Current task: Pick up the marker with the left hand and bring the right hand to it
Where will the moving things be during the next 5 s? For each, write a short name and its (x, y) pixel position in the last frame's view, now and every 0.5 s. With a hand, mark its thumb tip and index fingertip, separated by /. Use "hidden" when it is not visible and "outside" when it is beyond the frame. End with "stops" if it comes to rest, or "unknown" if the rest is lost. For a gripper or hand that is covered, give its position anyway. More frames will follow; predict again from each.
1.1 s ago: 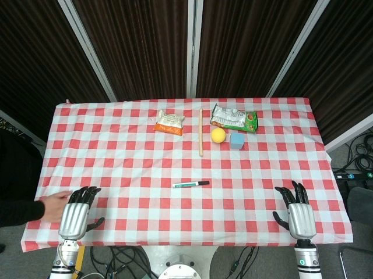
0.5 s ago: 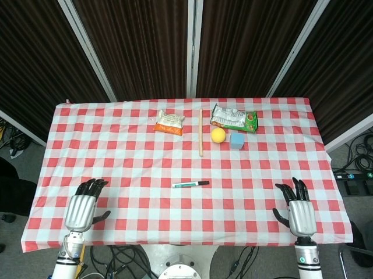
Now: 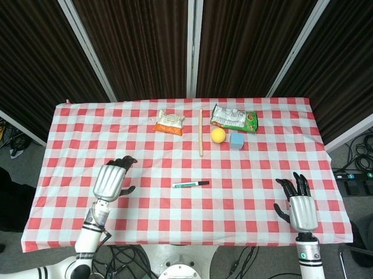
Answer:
green and white marker: (188, 184) (188, 184) (188, 184) (188, 184) (188, 184) (188, 184) (188, 184) (190, 183) (196, 184) (202, 185) (203, 185)
black marker cap: (204, 183) (204, 183) (204, 183) (204, 183) (204, 183) (204, 183) (204, 182) (206, 180) (212, 179) (218, 181) (219, 182)
left robot hand: (135, 187)/(137, 161) (174, 192)/(177, 171) (182, 192)/(186, 173) (183, 191)/(187, 174) (183, 189)/(186, 175) (181, 188)/(185, 177) (182, 188)/(185, 179) (184, 188)/(187, 179) (189, 189)/(192, 179) (194, 190)/(197, 179) (195, 190)/(198, 180)
right robot hand: (275, 204)/(276, 180) (276, 198)/(277, 173) (275, 198)/(276, 173) (275, 199)/(276, 174) (275, 199)/(276, 174) (276, 199)/(277, 174) (276, 199)/(277, 174) (269, 199)/(268, 176) (250, 193)/(246, 176) (231, 186)/(226, 174) (222, 186)/(217, 176)

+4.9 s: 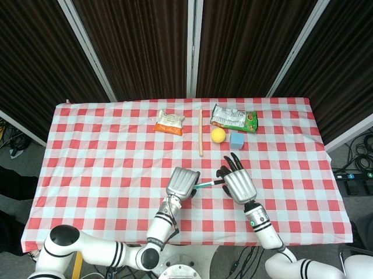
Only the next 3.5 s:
green and white marker: (203, 185) (203, 185) (202, 185) (202, 185) (189, 179) (185, 180) (181, 180) (178, 181)
black marker cap: (219, 182) (220, 182) (219, 182) (220, 181) (231, 177) (230, 176) stops
left robot hand: (195, 190)/(198, 180) (195, 190)/(198, 180) (195, 190)/(198, 180) (195, 190)/(197, 180) (181, 185)/(184, 174) (151, 193)/(152, 176) (121, 201)/(120, 179) (97, 208)/(94, 181)
right robot hand: (223, 186)/(217, 176) (219, 185)/(214, 178) (217, 185)/(214, 180) (219, 184)/(216, 179) (230, 181)/(228, 176) (246, 192)/(243, 180) (261, 202)/(259, 185) (274, 210)/(272, 188)

